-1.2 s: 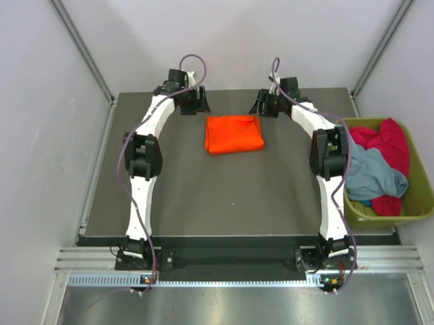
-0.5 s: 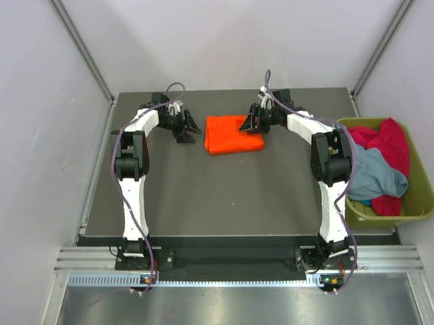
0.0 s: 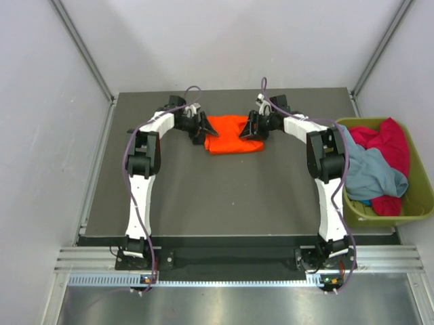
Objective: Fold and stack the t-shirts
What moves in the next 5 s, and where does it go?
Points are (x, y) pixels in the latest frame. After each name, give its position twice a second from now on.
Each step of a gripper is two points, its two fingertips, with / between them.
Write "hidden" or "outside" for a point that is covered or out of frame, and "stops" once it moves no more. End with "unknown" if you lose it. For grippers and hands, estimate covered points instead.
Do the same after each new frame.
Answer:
folded orange t-shirt: (234, 135) (232, 135) (179, 132) (144, 145) (110, 154) (110, 152) stops
robot's left gripper: (212, 143)/(219, 135) (221, 142)/(221, 142) (162, 135)/(163, 135) (133, 152)/(134, 152) (93, 160)/(93, 160) (92, 154)/(93, 154) (96, 153)/(96, 153) (94, 153)/(97, 153) (106, 120)/(127, 124) (160, 85)/(182, 90) (185, 94)/(203, 95)
robot's right gripper: (239, 138)/(246, 140) (239, 137)/(246, 139) (257, 121)/(266, 122) (259, 125)/(269, 126) (260, 126)/(269, 127) (259, 126)/(269, 127) (258, 126)/(268, 127) (258, 126)/(268, 127) (260, 126)/(270, 126) (281, 90)/(305, 85) (306, 117)/(334, 112)

